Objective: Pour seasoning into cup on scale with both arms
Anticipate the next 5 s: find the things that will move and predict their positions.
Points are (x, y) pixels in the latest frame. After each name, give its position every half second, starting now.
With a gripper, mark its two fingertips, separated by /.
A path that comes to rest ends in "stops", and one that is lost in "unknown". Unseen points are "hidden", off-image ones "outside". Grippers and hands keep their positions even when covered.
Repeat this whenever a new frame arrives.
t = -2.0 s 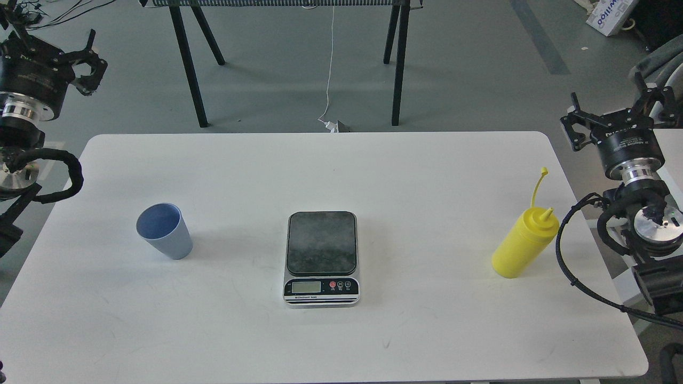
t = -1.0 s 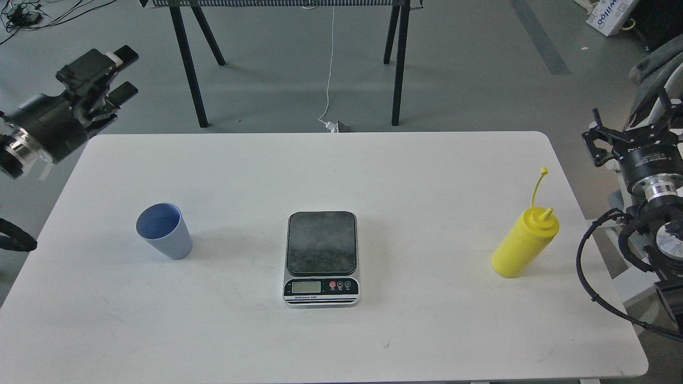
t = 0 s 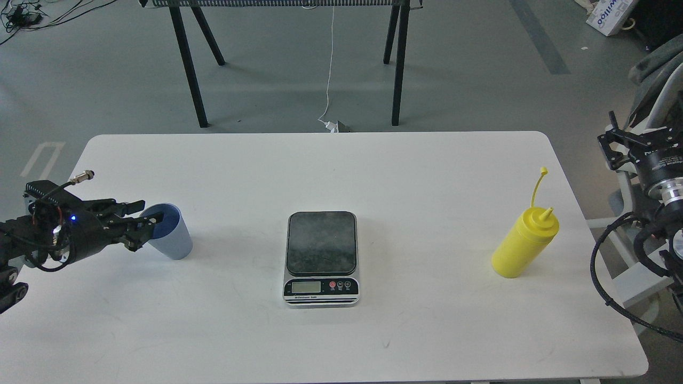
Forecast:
blue plastic cup: (165, 230) (171, 214) (243, 160) (276, 186) (309, 213) (319, 222) stops
robot's left gripper: (161, 215)/(155, 211) (161, 200)/(159, 199) (259, 143)/(258, 142) (318, 186)/(317, 184) (319, 200)/(317, 197) (323, 213)/(310, 195) (335, 108)/(309, 106) outside outside/(245, 0) outside outside
robot's right gripper: (682, 93)/(618, 111) (682, 96)/(618, 114) outside/(627, 114) outside/(648, 120) outside/(652, 120) outside/(652, 120) outside/(669, 137) outside/(636, 261) (602, 284)/(550, 290) (558, 256)/(510, 266) (553, 239)/(505, 248)

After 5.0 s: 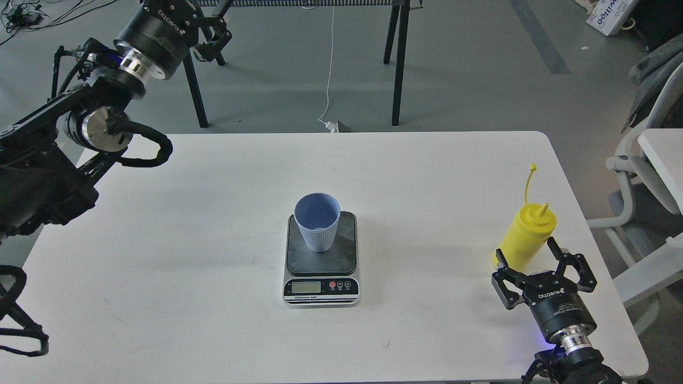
yellow squeeze bottle: (526, 236) (530, 230) (532, 224) (535, 212) (541, 183) (546, 155) (458, 83) (387, 91) (352, 107) (326, 125) (333, 108)
robot's right gripper: (552, 239)/(504, 249) (572, 239)/(524, 245) (561, 220)/(515, 228) (559, 221)/(515, 228) (542, 202)/(518, 205) (550, 133)/(533, 140) (429, 71)/(425, 84) (355, 98)/(361, 104) (305, 141)/(312, 141) (298, 147)/(305, 146) (319, 115)/(326, 116)

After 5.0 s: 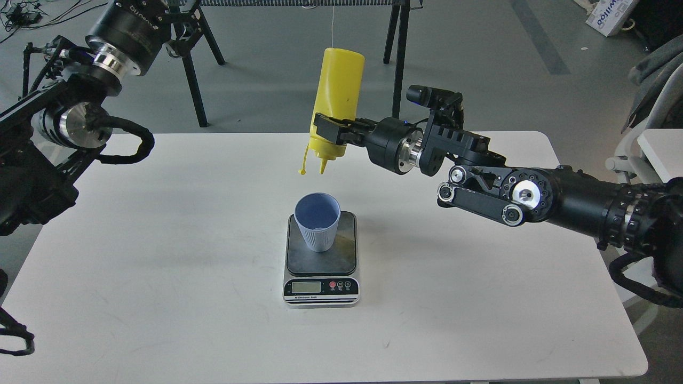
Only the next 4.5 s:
yellow squeeze bottle: (336, 105) (425, 102) (477, 152) (494, 201) (501, 229) (507, 231) (520, 236) stops
robot's left gripper: outside outside outside outside outside outside outside outside outside/(171, 1) outside/(158, 13)
robot's right gripper: (323, 109)/(330, 111) (426, 92)/(426, 102) (484, 143)/(475, 151) (513, 198)/(501, 203) (512, 217)/(484, 229) (524, 224)/(486, 238) (546, 239)/(501, 253) (565, 270)/(518, 287) outside/(641, 203) outside/(649, 48)

